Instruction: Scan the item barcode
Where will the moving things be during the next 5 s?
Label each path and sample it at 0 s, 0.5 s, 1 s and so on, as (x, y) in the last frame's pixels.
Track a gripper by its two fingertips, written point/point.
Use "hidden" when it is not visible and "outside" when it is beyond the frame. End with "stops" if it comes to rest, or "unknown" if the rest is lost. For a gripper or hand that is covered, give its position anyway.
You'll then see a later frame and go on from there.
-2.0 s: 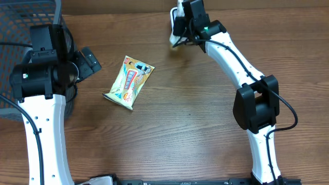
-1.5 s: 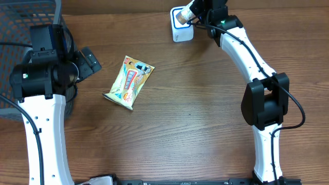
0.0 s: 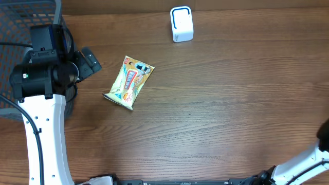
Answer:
robot's right gripper: outside outside outside outside outside (203, 31)/(210, 35) (147, 67)/(148, 67) (132, 76)/(132, 76) (141, 87)/(141, 87) (131, 75)/(131, 75) (141, 89)/(141, 89)

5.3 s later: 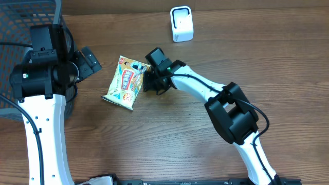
pale yellow printed packet: (126, 82) (126, 83) (136, 80) (153, 75) (153, 75) (156, 80) (161, 85) (163, 89) (163, 89) (163, 91) (164, 95)
robot's right gripper: (146, 86)/(146, 86) (128, 74)/(128, 74) (135, 89)/(135, 89) (153, 72)/(153, 72) (159, 76)/(159, 76) (167, 91)/(167, 91) (164, 92)/(164, 92) (164, 108)/(164, 108) (156, 89)/(156, 89) (159, 104)/(159, 104) (171, 73)/(171, 73)

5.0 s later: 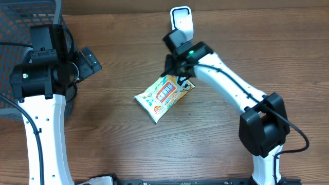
pale yellow printed packet: (164, 95) (163, 95) (162, 96) (160, 98) (160, 99) (160, 99) (158, 100) (155, 102) (154, 103) (154, 104) (153, 107)
robot's right gripper: (171, 73)/(171, 73) (177, 87)/(177, 87) (183, 79)/(183, 79) (163, 98)/(163, 98) (160, 103)/(160, 103) (170, 73)/(184, 72) (163, 84)/(182, 80) (172, 98)/(175, 99) (169, 88)/(185, 87) (167, 91)/(174, 89) (171, 110)/(178, 108)

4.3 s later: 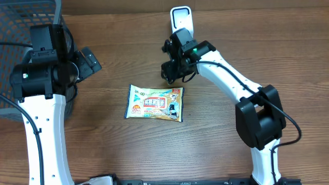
pale yellow printed packet: (154, 103) (154, 106) (153, 109) (152, 112) (151, 111) (151, 109) (162, 93) (172, 79) (179, 67) (180, 60) (190, 30)
robot's right gripper: (163, 77)/(173, 74) (174, 107)/(178, 106) (161, 101)/(176, 98) (149, 118)/(166, 105) (144, 119)/(159, 104) (154, 114)/(156, 112) (162, 96)/(162, 96) (178, 71)/(178, 71) (180, 69)/(180, 69) (178, 67)/(178, 67) (193, 26)/(193, 27)

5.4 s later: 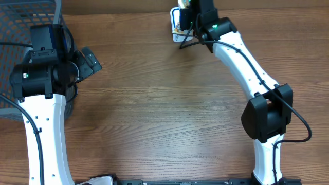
pale yellow printed packet: (188, 16) (189, 23) (190, 25) (191, 25) hidden hidden (315, 81) stops
robot's right gripper: (188, 13)/(188, 13) (190, 27)/(190, 27) (191, 29)/(191, 29) (198, 27)/(198, 27) (271, 22)/(271, 22) outside outside outside (279, 53)/(302, 74) (254, 82)/(281, 98) (251, 93)/(279, 110)

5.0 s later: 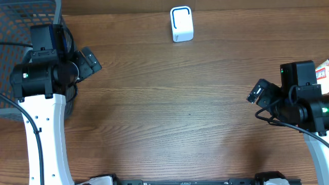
robot's right gripper: (251, 93)/(279, 110) (251, 94)/(278, 110) (241, 84)/(266, 95) (237, 96)/(261, 94) (236, 105)/(260, 101) (241, 105)/(265, 103) (242, 105)/(268, 103) stops

